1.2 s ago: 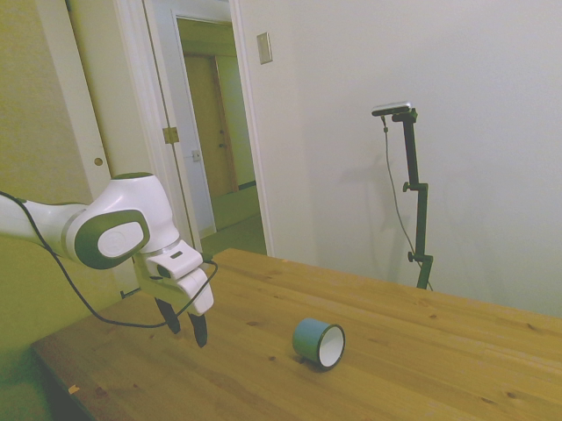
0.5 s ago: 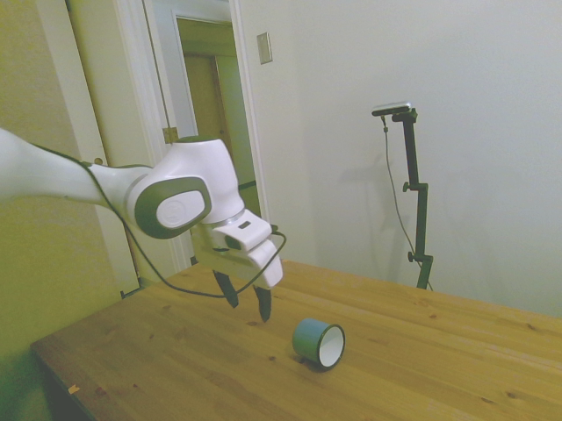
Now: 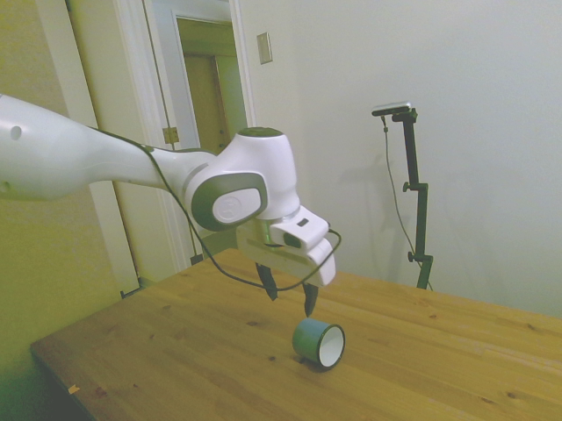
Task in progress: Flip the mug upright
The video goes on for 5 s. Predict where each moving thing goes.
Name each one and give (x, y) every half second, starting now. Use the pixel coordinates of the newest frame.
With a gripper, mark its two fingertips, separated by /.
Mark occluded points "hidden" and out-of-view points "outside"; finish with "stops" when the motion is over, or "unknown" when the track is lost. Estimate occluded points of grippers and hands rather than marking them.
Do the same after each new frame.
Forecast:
teal enamel mug: (319, 344) (319, 344) (319, 344) (317, 342) (316, 343) (312, 341) (309, 335) (309, 324) (303, 312) (289, 317) (279, 331)
gripper: (308, 313)/(276, 298) (341, 337)/(309, 314) (334, 344)/(304, 317) (319, 339)/(293, 310) (318, 342)/(293, 312) (311, 336)/(291, 310) (304, 333)/(293, 318) (300, 318)/(296, 313) (294, 300)/(294, 300) (276, 306)/(276, 306) (267, 323)/(267, 323)

